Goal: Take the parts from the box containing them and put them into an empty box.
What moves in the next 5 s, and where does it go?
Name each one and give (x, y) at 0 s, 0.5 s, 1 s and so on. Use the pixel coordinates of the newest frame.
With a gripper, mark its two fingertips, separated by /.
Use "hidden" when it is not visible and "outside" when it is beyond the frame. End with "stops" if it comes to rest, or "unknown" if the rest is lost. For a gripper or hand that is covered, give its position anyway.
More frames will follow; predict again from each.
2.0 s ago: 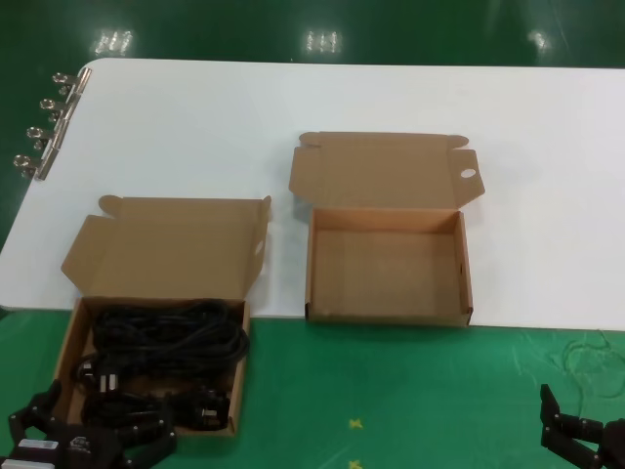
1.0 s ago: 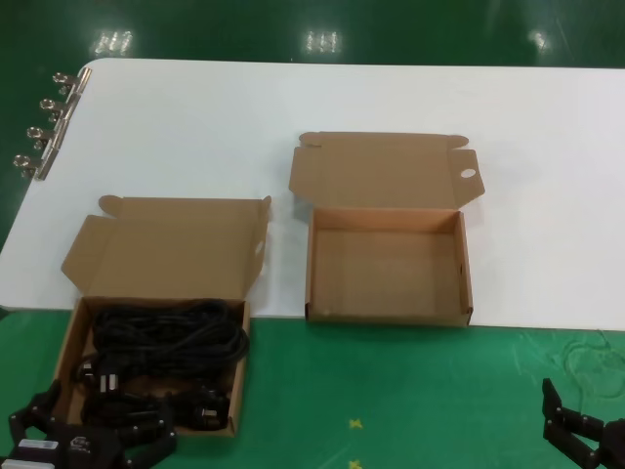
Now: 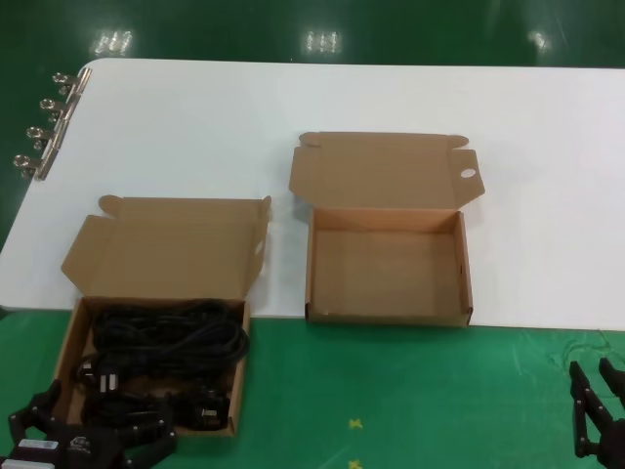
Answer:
robot's left gripper: (65, 386)/(171, 396) (65, 386)/(171, 396) (65, 386)/(171, 396) (65, 386)/(171, 396) (65, 386)/(171, 396) (67, 385)/(173, 397) (90, 364)/(191, 402) (151, 319)/(196, 410) (144, 338)/(148, 438) (148, 317)/(151, 411) (164, 319)/(163, 389)
robot's right gripper: (571, 392)/(603, 390) (580, 390)/(592, 389) (580, 390)/(592, 389) (571, 392)/(602, 390) (555, 399)/outside (545, 406)/outside (542, 409)/outside stops

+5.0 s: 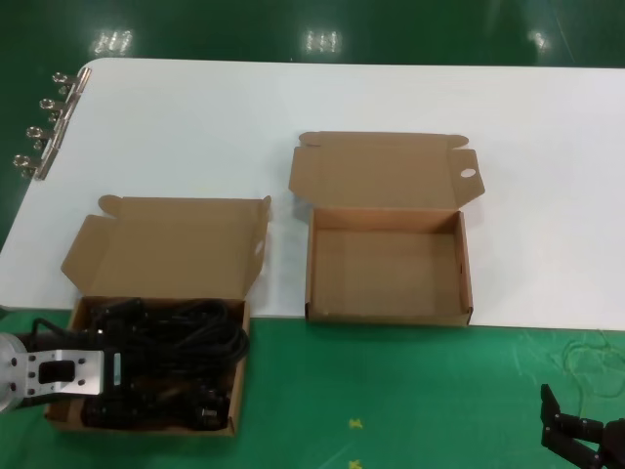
black bundled power cord: (170, 354) (170, 354) (169, 357) (169, 355) (169, 354) (169, 354) (169, 354) (170, 352) (173, 346) (170, 346) (198, 329)
robot's left gripper: (164, 319)/(163, 389) (174, 340)/(173, 380) (168, 356)/(167, 370) (167, 336)/(167, 344) (160, 335)/(160, 345) (156, 341)/(156, 366) (162, 331)/(162, 386) (160, 334)/(160, 379) (165, 343)/(165, 365) (162, 345)/(162, 360) (153, 340)/(153, 354)

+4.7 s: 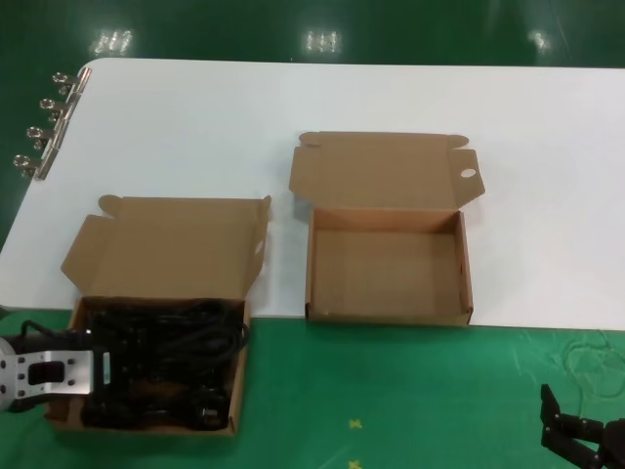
black bundled power cord: (169, 346) (217, 317) (266, 289) (325, 279) (393, 281) (395, 264) (386, 259) stops
robot's left gripper: (158, 344)/(158, 358) (159, 330)/(160, 343) (234, 295)/(235, 308) (326, 258)/(326, 270) (391, 272)/(389, 285) (380, 254)/(379, 265) (379, 235)/(378, 249) (387, 217)/(388, 251) (377, 210)/(382, 269) (319, 235)/(348, 311) (255, 275)/(309, 342)

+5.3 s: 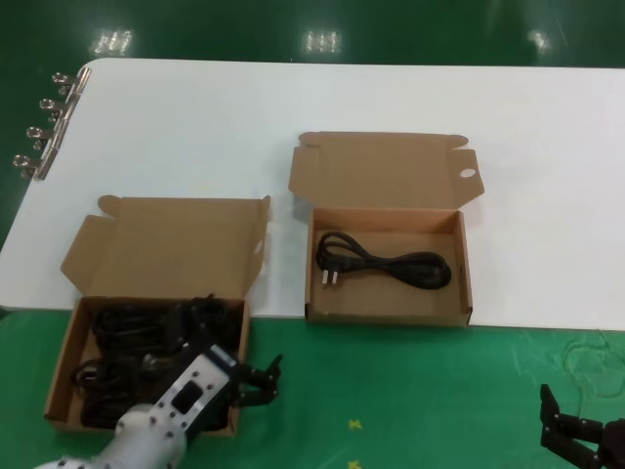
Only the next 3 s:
robot's left gripper: (215, 300)/(281, 358) (146, 344)/(231, 381) (75, 384)/(177, 399) (63, 390)/(168, 400) stops

